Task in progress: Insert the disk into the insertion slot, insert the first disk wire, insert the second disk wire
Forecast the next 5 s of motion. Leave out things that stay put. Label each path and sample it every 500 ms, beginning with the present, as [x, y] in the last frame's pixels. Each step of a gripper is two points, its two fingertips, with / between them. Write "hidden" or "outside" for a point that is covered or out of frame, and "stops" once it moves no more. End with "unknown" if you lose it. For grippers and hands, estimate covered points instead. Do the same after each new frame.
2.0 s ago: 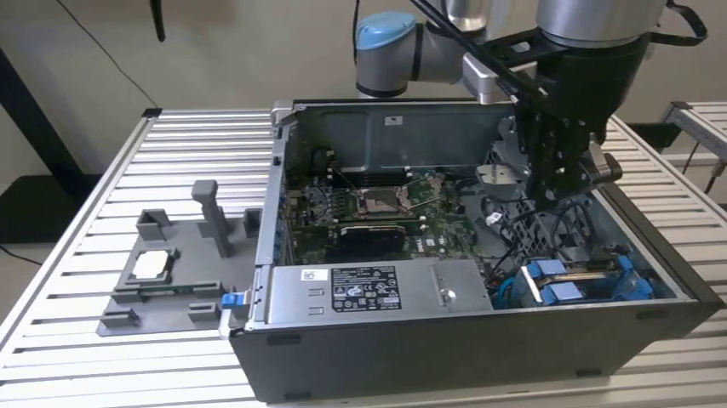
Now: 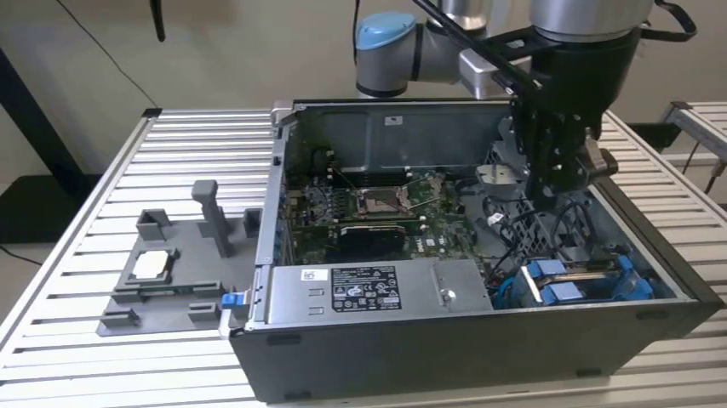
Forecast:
gripper: [537, 200]/[540, 204] [537, 201]/[544, 209] [540, 207]/[546, 212] [541, 209]/[544, 212] [544, 215]/[548, 218] [551, 225]/[554, 229] [557, 235]/[560, 238] [550, 226]/[554, 230] stops

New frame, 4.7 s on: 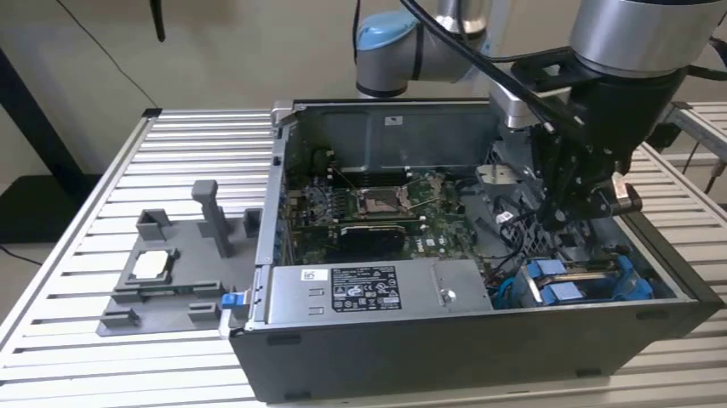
black disk cable with white tag: [520, 218] [524, 218] [527, 219] [530, 220] [533, 221] [534, 222] stops
gripper: [547, 222]/[550, 226] [553, 223]/[556, 227] [561, 223]/[564, 227] [568, 229]/[571, 233] [571, 237]/[574, 241] [570, 238]/[573, 243] [571, 239]/[574, 244] [571, 243]/[574, 247] [573, 246]/[576, 251] [576, 249]/[579, 253] [578, 251]/[581, 256]

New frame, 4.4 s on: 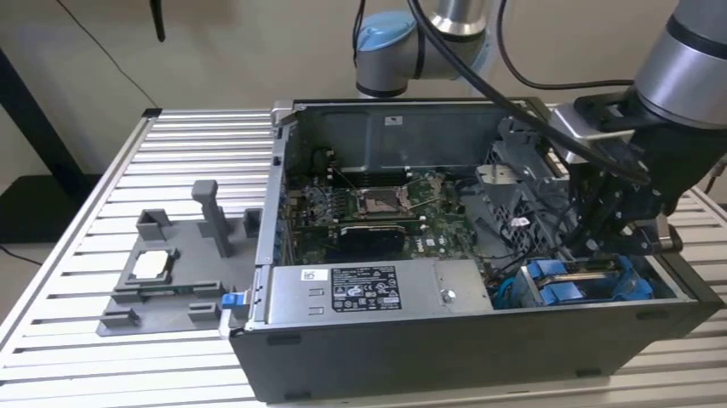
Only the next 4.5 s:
gripper: [576, 248]/[578, 253] [578, 251]/[581, 255] [578, 253]/[581, 257] [578, 255]/[580, 259] [577, 257]/[580, 261] [576, 258]/[579, 263] [574, 256]/[581, 267] [577, 252]/[584, 263] [582, 245]/[589, 256] [588, 237]/[594, 248]

